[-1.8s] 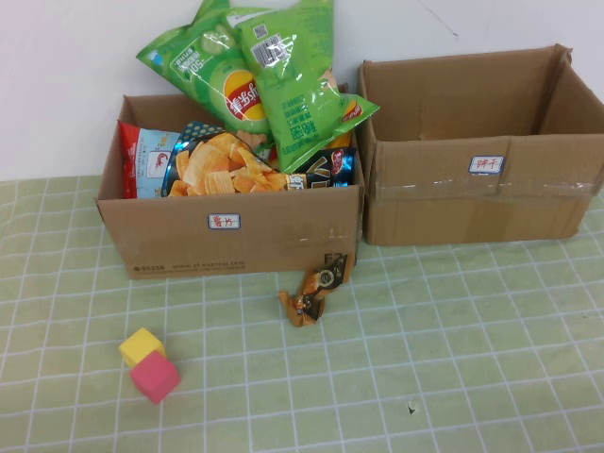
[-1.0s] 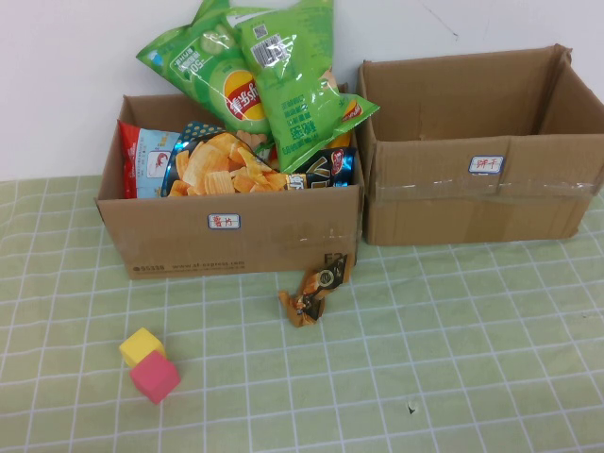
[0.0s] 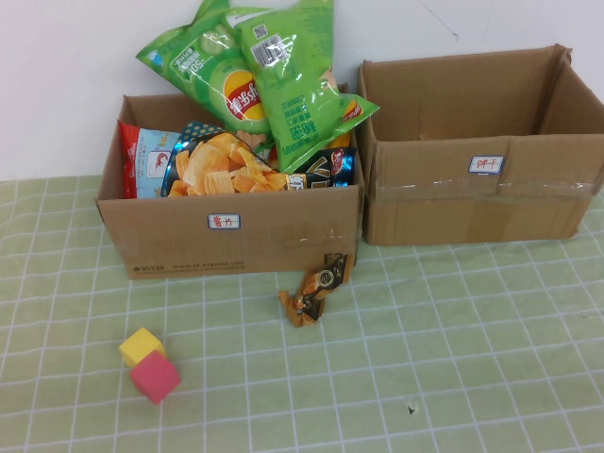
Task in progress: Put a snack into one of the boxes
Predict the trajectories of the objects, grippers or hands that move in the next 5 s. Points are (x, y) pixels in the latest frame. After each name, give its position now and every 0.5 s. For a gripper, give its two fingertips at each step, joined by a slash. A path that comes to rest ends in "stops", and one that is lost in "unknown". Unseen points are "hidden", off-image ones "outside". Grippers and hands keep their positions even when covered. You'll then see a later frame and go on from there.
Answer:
small orange snack packet: (302, 309) (302, 309) (302, 309) (302, 309) (302, 309) (302, 309) (302, 309) hidden (315, 314) (387, 265) (441, 114)
left gripper: outside outside outside (81, 408)/(83, 421) (120, 337)/(119, 351) (254, 303)/(245, 317) (333, 309)/(311, 325) (337, 314)/(308, 326) (342, 316)/(310, 323) (396, 257)/(376, 268) (444, 120)/(437, 136)

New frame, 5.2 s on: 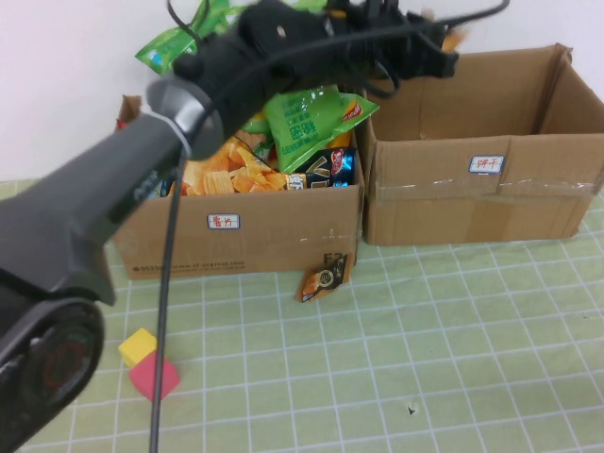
orange and black snack packet: (325, 278) (325, 278) (325, 278) (325, 278) (325, 278) (325, 278) (325, 278) (325, 278) (323, 280) (311, 276) (294, 237)
left gripper: (453, 54)/(449, 71) (368, 90)/(361, 108) (283, 127)/(272, 144) (189, 202)/(172, 221) (59, 328)/(57, 342) (21, 379)/(35, 386) (19, 368)/(33, 374) (18, 364)/(32, 371) (31, 370)/(45, 378) stops
right gripper: outside outside outside outside outside (504, 299)/(501, 312) (375, 255)/(371, 274) (341, 236)/(339, 258) (322, 257)/(321, 280) (312, 259)/(314, 276) (305, 216)/(306, 232)

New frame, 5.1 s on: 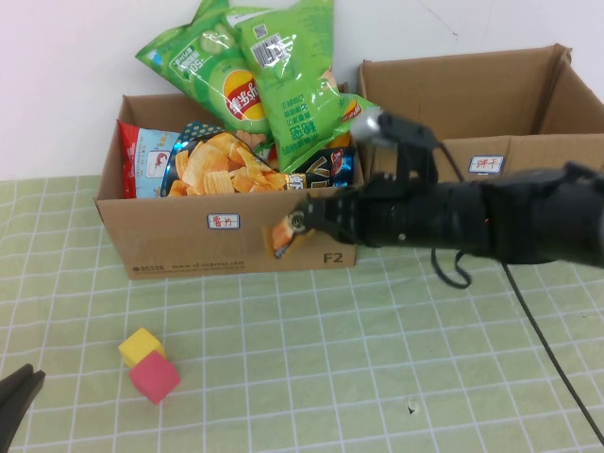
orange and black snack packet: (291, 229) (359, 117) (423, 67) (393, 148) stops
left gripper: (30, 365)/(43, 374) (30, 365)/(43, 374) (30, 365)/(43, 374) (29, 364)/(42, 373) (28, 363)/(42, 372) (28, 363)/(42, 372) (29, 363)/(42, 371) (29, 362)/(42, 371) (4, 386)/(17, 393) outside outside
right gripper: (304, 208)/(304, 223) (368, 96)/(367, 110) (408, 17)/(407, 32) (408, 31)/(417, 49) (488, 188)/(496, 204) (594, 202)/(598, 217) outside outside outside outside outside

